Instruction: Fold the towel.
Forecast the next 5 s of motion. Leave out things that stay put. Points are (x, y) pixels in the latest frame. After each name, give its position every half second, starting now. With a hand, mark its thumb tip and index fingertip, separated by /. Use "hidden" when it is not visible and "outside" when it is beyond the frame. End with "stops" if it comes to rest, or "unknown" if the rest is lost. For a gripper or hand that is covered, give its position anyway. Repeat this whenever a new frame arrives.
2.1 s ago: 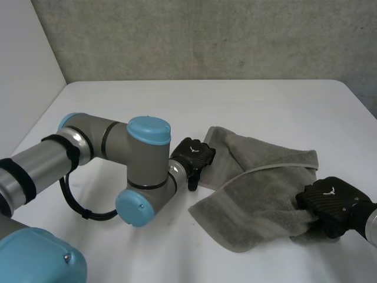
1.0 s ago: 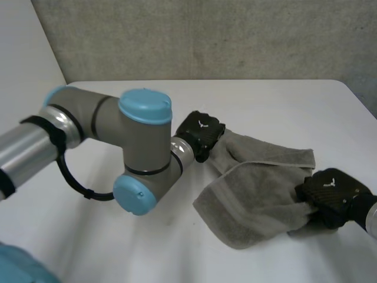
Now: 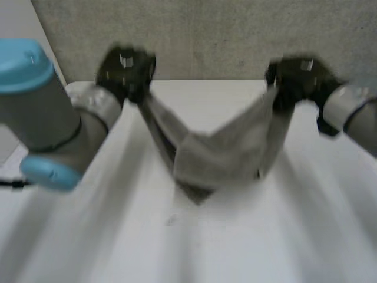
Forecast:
grey towel: (221, 150) (207, 121) (209, 173) (210, 174) (209, 174) (209, 169) (210, 178) (212, 198) (203, 97) (191, 119) (211, 164)
left hand: (137, 98)/(146, 88) (126, 102)/(135, 93) (131, 174)/(140, 164) (124, 177)/(132, 168) (116, 173)/(123, 164) (113, 169)/(120, 161) (90, 156)/(98, 147) (54, 137)/(64, 127) (68, 39)/(75, 28) (92, 127)/(99, 119) (95, 153)/(105, 143)
right hand: (280, 106)/(270, 84) (284, 100)/(272, 90) (279, 171)/(262, 135) (249, 198)/(222, 161) (196, 227)/(163, 207) (208, 173)/(187, 153) (276, 136)/(258, 113) (368, 134)/(349, 112) (352, 9)/(339, 0) (310, 107)/(299, 90) (332, 136)/(315, 105)

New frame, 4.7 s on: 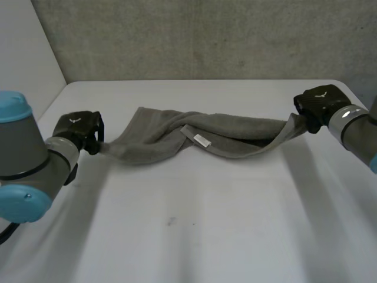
grey towel: (197, 134) (219, 185) (223, 196) (223, 196) (231, 155) (225, 108) (206, 72) (199, 100) (201, 147) (209, 169) (212, 163)
left hand: (93, 150)/(101, 140) (97, 156)/(107, 145) (102, 163)/(111, 153) (104, 165)/(112, 155) (60, 128)/(71, 116) (46, 65)/(57, 55) (66, 20)/(73, 13) (75, 103)/(82, 94) (70, 167)/(79, 158) (75, 169)/(85, 160) (100, 143)/(106, 135)
right hand: (313, 129)/(300, 112) (345, 140)/(325, 100) (278, 197)/(250, 149) (241, 198)/(221, 168) (326, 96)/(312, 74) outside outside (323, 77)/(311, 60) (341, 143)/(323, 123) (349, 161)/(328, 141) (320, 144)/(308, 127)

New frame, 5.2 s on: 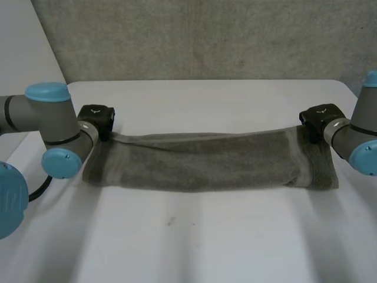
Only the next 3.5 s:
grey towel: (212, 161) (212, 162) (212, 162) (221, 163) (249, 167) (208, 168) (206, 170) (206, 170)
left hand: (104, 138)/(110, 131) (109, 144)/(116, 107) (105, 152)/(112, 104) (113, 170)/(123, 117) (113, 172)/(124, 118) (113, 172)/(123, 118) (114, 174)/(125, 120) (118, 175)/(129, 121)
right hand: (314, 139)/(303, 123) (310, 144)/(300, 106) (318, 147)/(306, 101) (322, 186)/(310, 158) outside (201, 156)/(182, 129) (237, 180)/(213, 148) (273, 202)/(254, 172)

